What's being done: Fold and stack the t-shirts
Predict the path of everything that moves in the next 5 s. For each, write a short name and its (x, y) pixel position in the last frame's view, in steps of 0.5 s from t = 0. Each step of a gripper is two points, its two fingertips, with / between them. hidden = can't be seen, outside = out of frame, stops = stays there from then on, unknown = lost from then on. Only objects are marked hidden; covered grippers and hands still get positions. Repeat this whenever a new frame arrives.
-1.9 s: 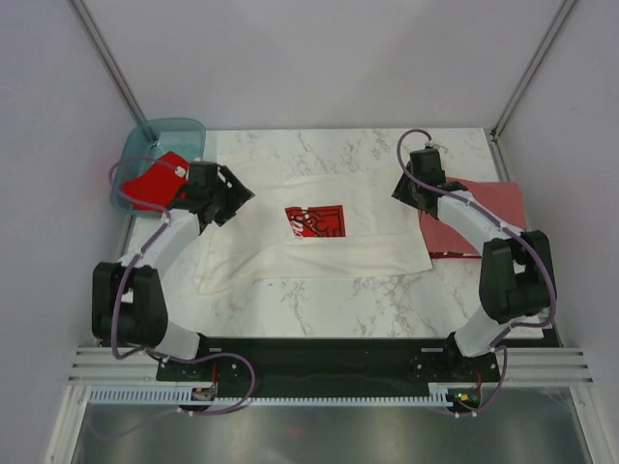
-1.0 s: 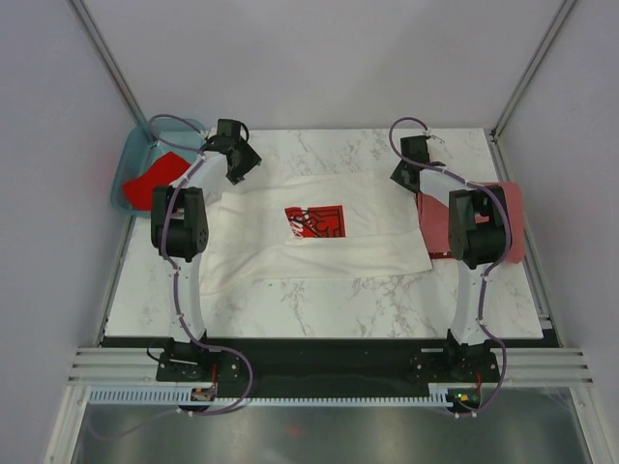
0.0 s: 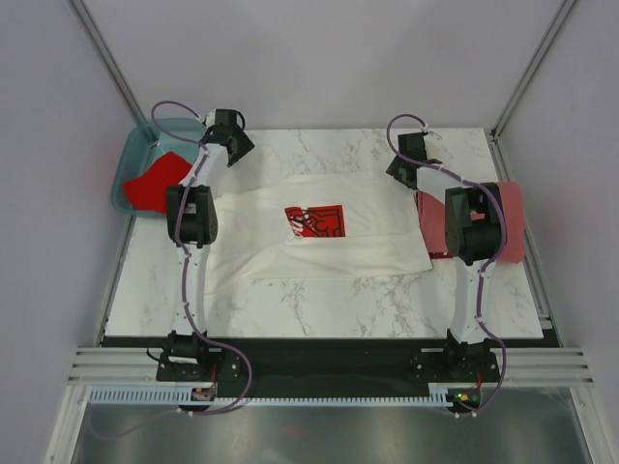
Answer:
robot's left gripper: (236, 160)/(249, 150) (225, 150)/(243, 140) (224, 161)/(243, 152) (232, 170)/(243, 164) (239, 164)/(239, 164) (244, 163)/(244, 163) (230, 166)/(252, 153) (233, 165)/(245, 158) (237, 163)/(237, 163) (224, 165)/(242, 155) (228, 168)/(243, 159)
robot's right gripper: (395, 172)/(409, 180) (394, 171)/(408, 180) (393, 171)/(408, 180) (392, 172)/(408, 182) (395, 161)/(414, 170) (400, 169)/(405, 172) (403, 171)/(403, 171) stops

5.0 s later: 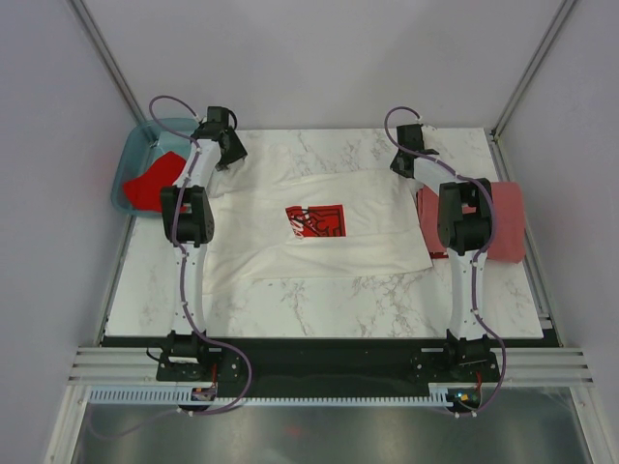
white t-shirt with red print: (308, 225) (308, 225) (308, 224) (308, 223) (308, 224) (308, 230) (308, 236) (310, 241) (311, 247) stops
robot's left gripper: (229, 168)/(243, 160) (237, 164)/(237, 164) (233, 156)/(233, 156) (229, 151)/(229, 151) (226, 154)/(226, 154) (219, 161)/(219, 161) (212, 180)/(212, 180) (209, 197)/(209, 197) (208, 239)/(208, 239) (192, 252)/(211, 236) (213, 248)/(231, 234)
robot's right gripper: (401, 170)/(401, 170) (400, 170)/(400, 170) (398, 172)/(398, 172) (402, 168)/(402, 168) (410, 176)/(410, 176) (414, 183)/(414, 183) (419, 197)/(419, 197) (422, 207)/(422, 207) (425, 222)/(426, 222) (410, 217)/(428, 226) (384, 211)/(395, 214)

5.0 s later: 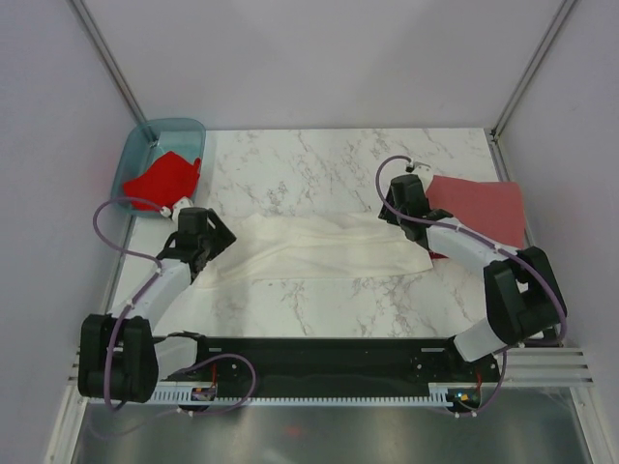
robot's left gripper: (212, 249)/(231, 234) (214, 245)/(230, 230) (205, 246)/(222, 229) (204, 254)/(220, 237) (200, 253)/(213, 236) (200, 250)/(213, 233) (201, 247)/(213, 231) (202, 246)/(214, 230) (202, 245)/(214, 230) (204, 244)/(216, 229) (206, 242)/(218, 228)
robot's right gripper: (384, 209)/(396, 212) (387, 218)/(390, 220) (377, 200)/(390, 206) (400, 204)/(411, 212) (394, 198)/(409, 206) (307, 197)/(320, 196) (267, 217)/(280, 211) (254, 222)/(265, 217) (256, 226)/(256, 226) (268, 241)/(268, 241) (283, 261)/(284, 261)

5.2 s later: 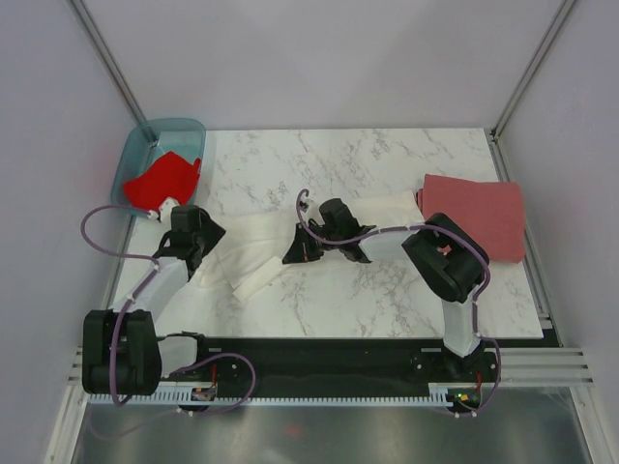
robot's left gripper: (208, 242)/(220, 228) (212, 239)/(225, 226) (216, 240)/(230, 228) (215, 249)/(231, 234) (209, 257)/(222, 238) (214, 263)/(223, 244) (207, 255)/(216, 237) (207, 256)/(217, 239) (212, 256)/(223, 240) (221, 261)/(231, 248) (235, 262)/(237, 260)
robot's right gripper: (284, 262)/(284, 262) (288, 265)/(294, 265) (274, 267)/(288, 257) (268, 281)/(281, 258) (261, 283)/(266, 262) (260, 292)/(263, 275) (261, 287)/(261, 287) (265, 271)/(265, 271) (261, 261)/(261, 261) (262, 254)/(262, 254) (260, 253)/(260, 253)

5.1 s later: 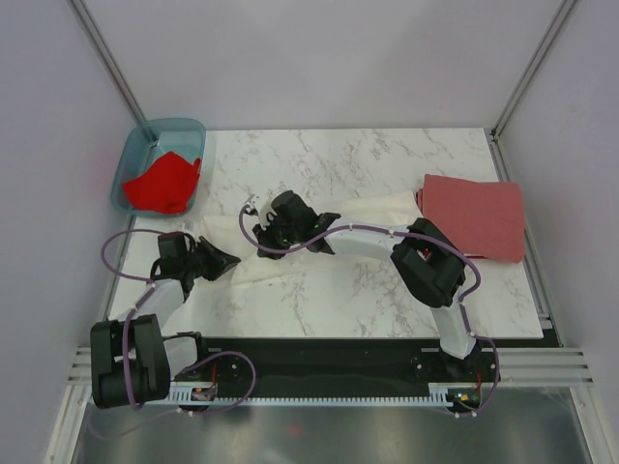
robot's left gripper: (238, 259)/(238, 259) (233, 253)/(233, 253) (230, 254)/(230, 254) (229, 253)/(229, 253) (228, 251)/(228, 251) (228, 251)/(228, 251) (230, 250)/(230, 250) (232, 250)/(232, 250) (222, 251)/(230, 243) (227, 244)/(239, 236) (231, 255)/(244, 245)
robot's right gripper: (259, 254)/(261, 251) (270, 259)/(281, 246) (275, 254)/(284, 247) (283, 248)/(283, 248) (281, 251)/(288, 248) (281, 255)/(285, 253) (285, 257)/(285, 257) (293, 253)/(293, 253) (292, 252)/(297, 251) (289, 245)/(300, 242) (282, 250)/(286, 249)

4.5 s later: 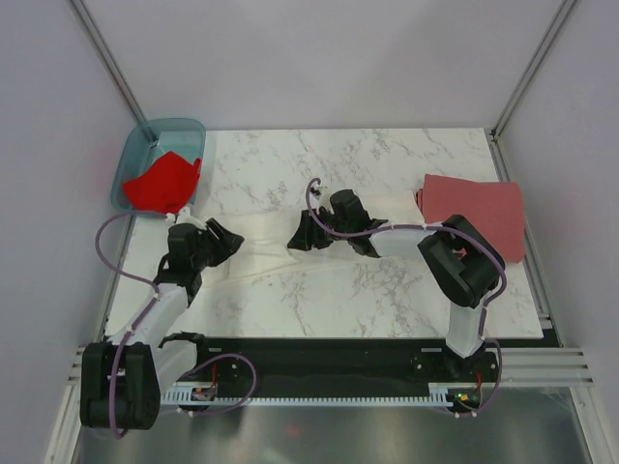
robot's left gripper: (229, 245)/(241, 237) (230, 255)/(244, 245) (227, 257)/(242, 247) (236, 252)/(242, 248) (238, 244)/(238, 244) (235, 242)/(235, 242) (238, 252)/(238, 252) (227, 248)/(241, 239) (242, 252)/(250, 247) (239, 262)/(248, 254) (226, 264)/(242, 247)
robot's right gripper: (288, 246)/(299, 243) (283, 250)/(285, 250) (285, 253)/(285, 253) (283, 251)/(283, 251) (284, 251)/(284, 251) (285, 248)/(285, 248) (291, 251)/(291, 251) (288, 245)/(303, 243) (285, 253)/(285, 253) (290, 253)/(292, 253) (289, 239)/(300, 237)

